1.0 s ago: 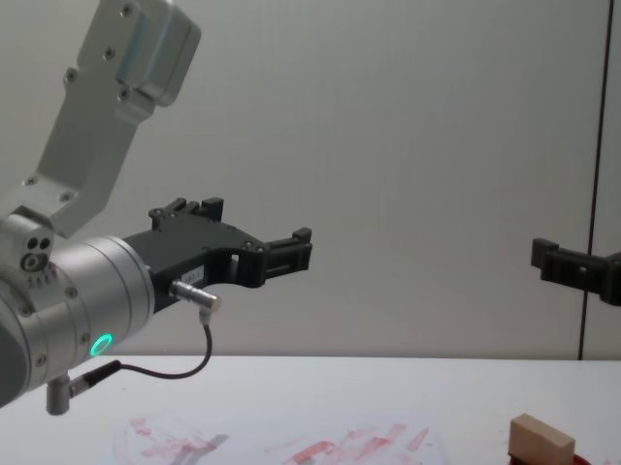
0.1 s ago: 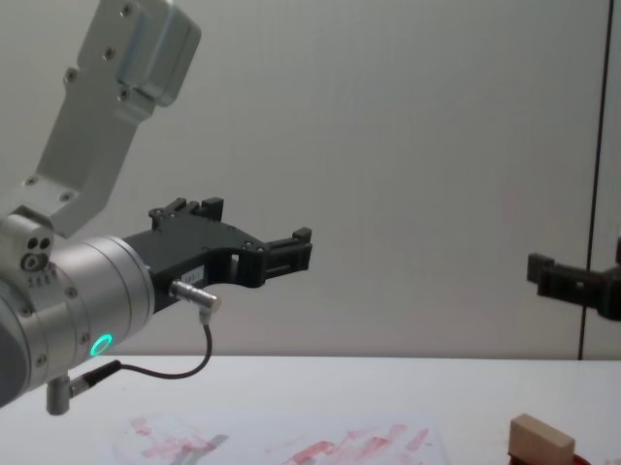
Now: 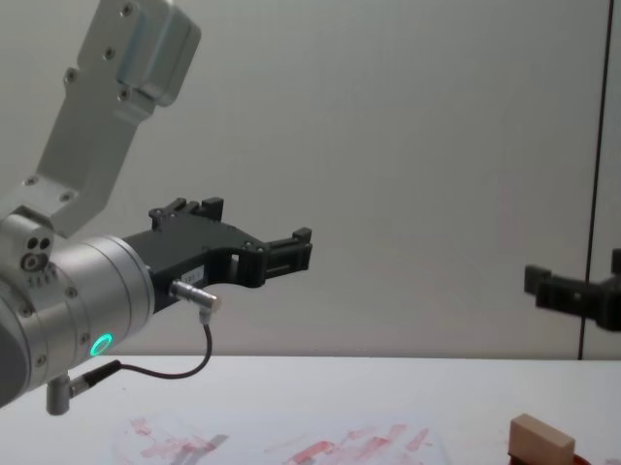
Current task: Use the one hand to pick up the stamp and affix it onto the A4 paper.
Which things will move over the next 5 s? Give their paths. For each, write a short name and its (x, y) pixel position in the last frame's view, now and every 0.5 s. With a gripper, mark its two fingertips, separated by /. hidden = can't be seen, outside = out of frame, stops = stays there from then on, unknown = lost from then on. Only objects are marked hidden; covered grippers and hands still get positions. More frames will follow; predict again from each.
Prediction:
wooden block stamp: (541, 444) (541, 444) (541, 444) (541, 444) (539, 444) (506, 427) (454, 396) (417, 424) (409, 449) (408, 452) (421, 423)
robot's right gripper: (526, 282)/(607, 263) (518, 356)/(589, 329) (514, 412)/(577, 382) (508, 445)/(559, 416) (518, 450)/(540, 436) (503, 411)/(516, 403) (438, 391)/(451, 383) (402, 420)/(415, 411) (395, 444)/(407, 434) (395, 457)/(408, 446) (399, 420)/(412, 411)

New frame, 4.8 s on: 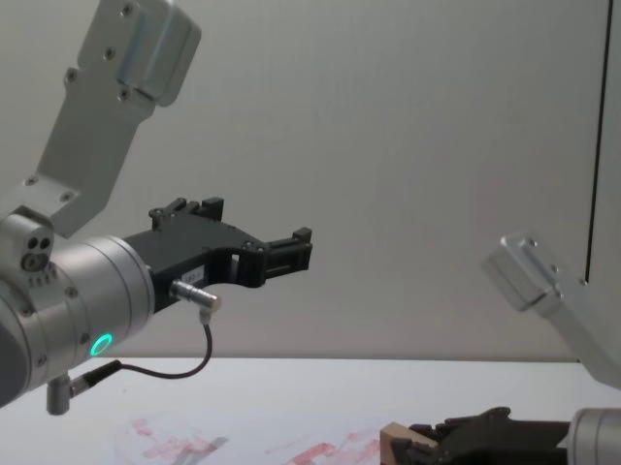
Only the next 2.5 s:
wooden block stamp: (409, 452) (439, 378) (492, 389) (531, 416) (543, 445) (544, 445)
robot's right gripper: (396, 452)/(408, 443) (425, 370)/(438, 363) (481, 366)/(495, 359) (523, 406)/(536, 399) (527, 438)/(557, 421) (501, 395)/(560, 368)

